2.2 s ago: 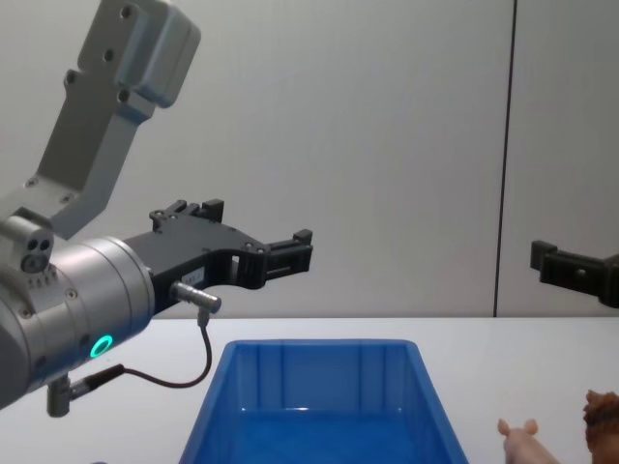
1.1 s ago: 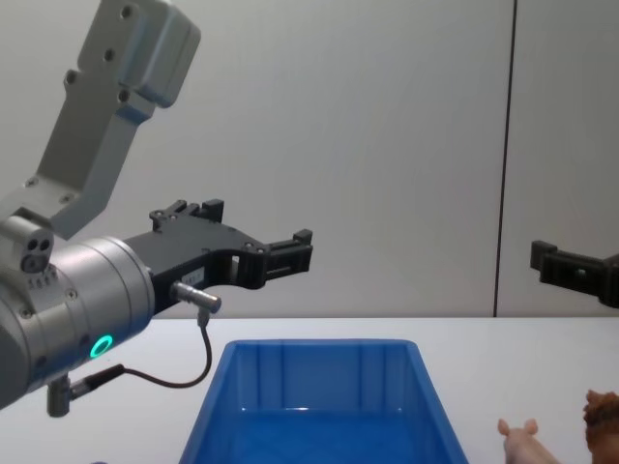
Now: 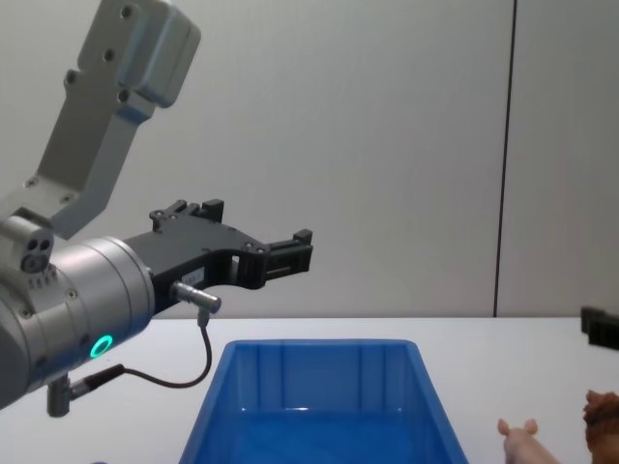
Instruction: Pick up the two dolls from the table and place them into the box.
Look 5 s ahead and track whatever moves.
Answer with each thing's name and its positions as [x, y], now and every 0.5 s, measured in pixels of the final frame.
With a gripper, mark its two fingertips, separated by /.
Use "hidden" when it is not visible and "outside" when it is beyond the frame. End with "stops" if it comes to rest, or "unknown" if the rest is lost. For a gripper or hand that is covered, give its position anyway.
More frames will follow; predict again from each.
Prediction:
brown toy lion: [610, 442] [610, 442] [610, 442] [610, 442] [606, 430] [587, 373] [525, 294] [435, 255] [344, 376] [312, 414] [295, 422]
right gripper: [589, 323]/[617, 312] [596, 384]/[617, 367] [591, 430]/[617, 409] [592, 456]/[617, 442] [600, 454]/[617, 447] [585, 400]/[616, 388] [524, 322]/[566, 309] [436, 281]/[477, 268] [367, 301]/[415, 286] [389, 322]/[451, 304] [432, 339]/[509, 320]

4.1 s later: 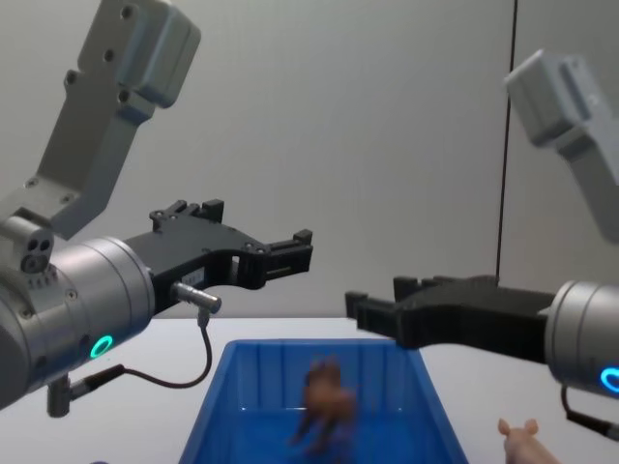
brown toy lion: [326, 407] [309, 415] [291, 424] [274, 432] stops
pink toy pig: [531, 456] [531, 456] [531, 456] [531, 456] [531, 456] [531, 456] [531, 456] [525, 423] [504, 344] [447, 358] [310, 407]
right gripper: [354, 307]/[404, 292] [397, 325]/[462, 307] [440, 343]/[520, 323] [484, 361]/[578, 338] [504, 419]/[600, 395] [503, 457]/[597, 438] [517, 462]/[571, 461] [514, 443]/[562, 433] [492, 366]/[543, 353] [438, 313]/[490, 303] [381, 322]/[451, 313]

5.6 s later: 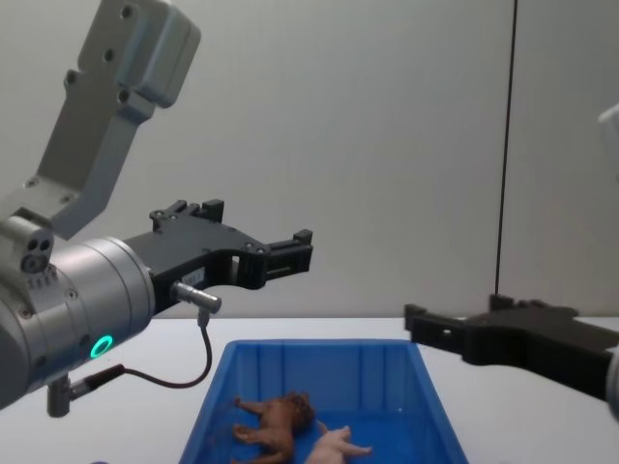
blue rounded toy: [99, 462] [99, 462] [99, 462] [99, 462] [99, 462] [99, 462] hidden hidden hidden [106, 450] [153, 353]
left gripper: [215, 213]/[304, 249] [214, 214]/[303, 251] [189, 232]/[280, 265] [143, 265]/[237, 293] [87, 322]/[186, 346] [57, 379]/[156, 402] [54, 420]/[144, 441] [58, 443]/[135, 459] [73, 437]/[131, 448] [89, 432]/[128, 437] [134, 331]/[174, 334]
right gripper: [413, 320]/[500, 310] [463, 313]/[555, 305] [489, 310]/[584, 304] [498, 309]/[594, 304] stops

